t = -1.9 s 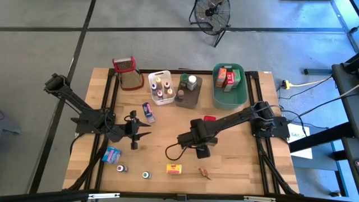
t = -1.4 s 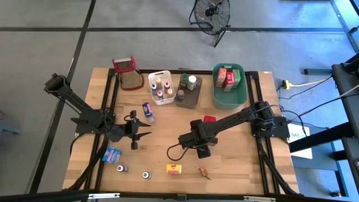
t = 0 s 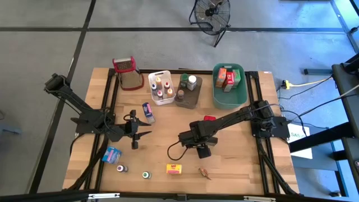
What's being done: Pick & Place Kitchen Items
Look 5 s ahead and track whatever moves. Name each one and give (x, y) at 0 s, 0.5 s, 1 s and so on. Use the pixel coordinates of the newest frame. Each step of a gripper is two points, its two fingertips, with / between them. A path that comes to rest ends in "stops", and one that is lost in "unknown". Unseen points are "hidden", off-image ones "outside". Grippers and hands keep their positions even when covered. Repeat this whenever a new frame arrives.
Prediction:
robot's right gripper: (200, 148)/(197, 138) (199, 147)/(197, 140) (199, 147)/(197, 140) (197, 133)/(196, 126) (190, 109)/(189, 102) (187, 97)/(186, 90) (184, 101)/(184, 94) (186, 102)/(186, 96) (185, 102)/(185, 96) (183, 105)/(183, 99) (182, 105)/(182, 98)

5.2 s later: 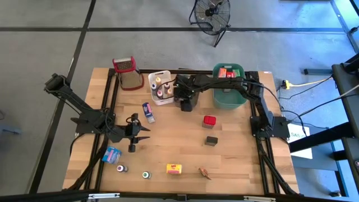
robot's left gripper: (151, 131)/(150, 137) (151, 131)/(150, 137) (151, 131)/(150, 137) (151, 131)/(150, 137) (151, 132)/(150, 138) (150, 133)/(150, 139) (149, 137)/(148, 143) (148, 141)/(146, 146) stops
robot's right gripper: (181, 104)/(181, 98) (179, 105)/(179, 96) (182, 103)/(183, 93) (188, 124)/(188, 112) (186, 141)/(184, 128) (182, 157)/(179, 143) (178, 175)/(175, 161) (173, 172)/(172, 158) (172, 174)/(171, 161) stops

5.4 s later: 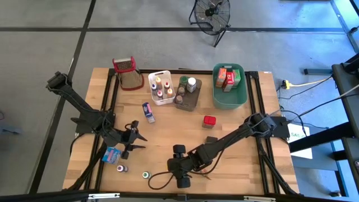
yellow box: hidden hidden (197, 131) (213, 118) (235, 98) (242, 88) (239, 90) (237, 92) stops
robot's right gripper: (172, 173)/(172, 164) (173, 171)/(172, 166) (188, 140)/(190, 135) (209, 120)/(212, 115) (237, 98)/(240, 96) (243, 86)/(247, 85) (239, 85)/(243, 85) (239, 88)/(243, 87) (236, 88)/(239, 88) (234, 88)/(241, 88) (231, 83)/(239, 82)

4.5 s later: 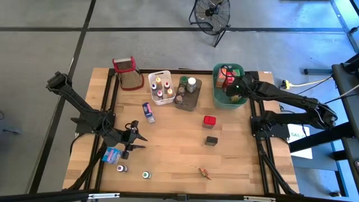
red-lidded spice container: (209, 122) (209, 122) (209, 122) (209, 122) (209, 122) (209, 122) (209, 122) (209, 122) (205, 119) (200, 112) (192, 94)
robot's right gripper: (234, 88)/(241, 88) (231, 83)/(239, 82) (212, 99)/(216, 91) (205, 127)/(205, 117) (206, 125)/(208, 116) (208, 126)/(210, 117) (208, 124)/(210, 115) (208, 126)/(210, 118) (208, 127)/(209, 120) (198, 117)/(199, 110) (191, 98)/(192, 91)

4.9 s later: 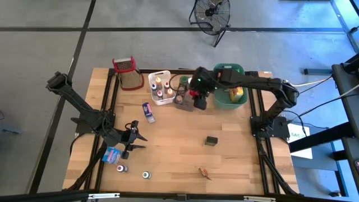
robot's right gripper: (192, 99)/(194, 92) (190, 99)/(191, 93) (190, 96)/(192, 91) (190, 95)/(192, 89) (191, 95)/(193, 89) (190, 96)/(192, 89) (190, 96)/(193, 90) (190, 97)/(193, 89) (188, 95)/(192, 85) (187, 123)/(188, 110) (185, 162)/(186, 147)

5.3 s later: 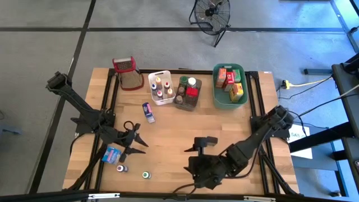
robot's left gripper: (149, 147)/(146, 153) (149, 146)/(146, 152) (152, 153)/(147, 162) (144, 165)/(137, 174) (147, 171)/(140, 180) (149, 173)/(142, 182) stops

